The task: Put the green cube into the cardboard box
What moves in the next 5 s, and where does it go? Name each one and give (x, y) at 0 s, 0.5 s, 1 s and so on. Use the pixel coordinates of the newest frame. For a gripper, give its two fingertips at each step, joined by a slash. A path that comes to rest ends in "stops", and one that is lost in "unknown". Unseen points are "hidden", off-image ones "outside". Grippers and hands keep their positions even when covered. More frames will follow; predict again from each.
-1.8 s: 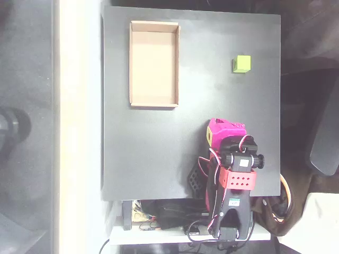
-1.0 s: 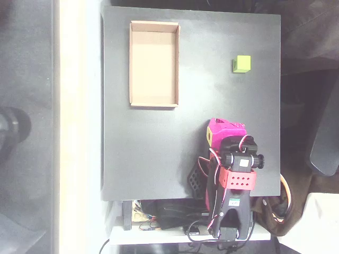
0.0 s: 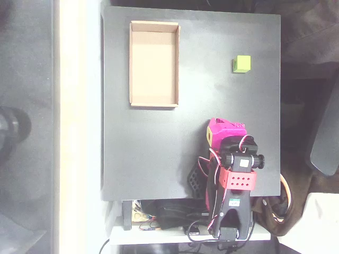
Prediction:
green cube: (242, 64) (242, 64) (242, 64) (242, 64) (242, 64) (242, 64) (241, 64) (240, 64) (238, 64) (236, 63) (241, 57)
gripper: (215, 121)/(215, 121) (226, 106)/(226, 106) (248, 46)/(248, 46) (258, 34)/(259, 34) (246, 45)/(268, 50) (238, 56)/(259, 60) (226, 62)/(246, 65) (226, 64)/(246, 67) (226, 64)/(246, 67) (228, 64)/(238, 65) (234, 56)/(244, 58)

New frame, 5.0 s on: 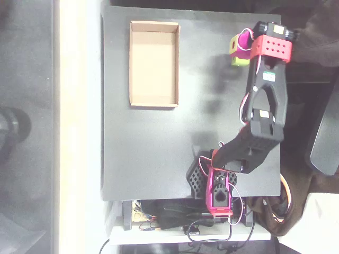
green cube: (241, 57) (256, 28) (208, 22) hidden hidden hidden hidden hidden (147, 55) stops
gripper: (234, 56)/(244, 58) (248, 24)/(261, 25) (197, 21)/(212, 17) (156, 42)/(168, 36) (148, 66)/(157, 60) (145, 61)/(154, 56) (145, 61)/(162, 51) (142, 39)/(162, 26) (192, 11)/outside (264, 18)/(296, 19) (240, 66)/(245, 66)

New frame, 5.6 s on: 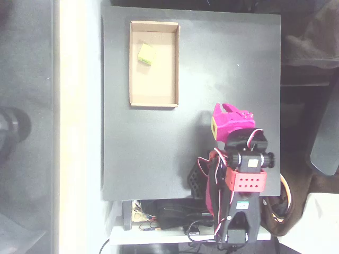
gripper: (221, 104)/(221, 104) (216, 113)/(216, 113) (213, 120)/(213, 120) stops

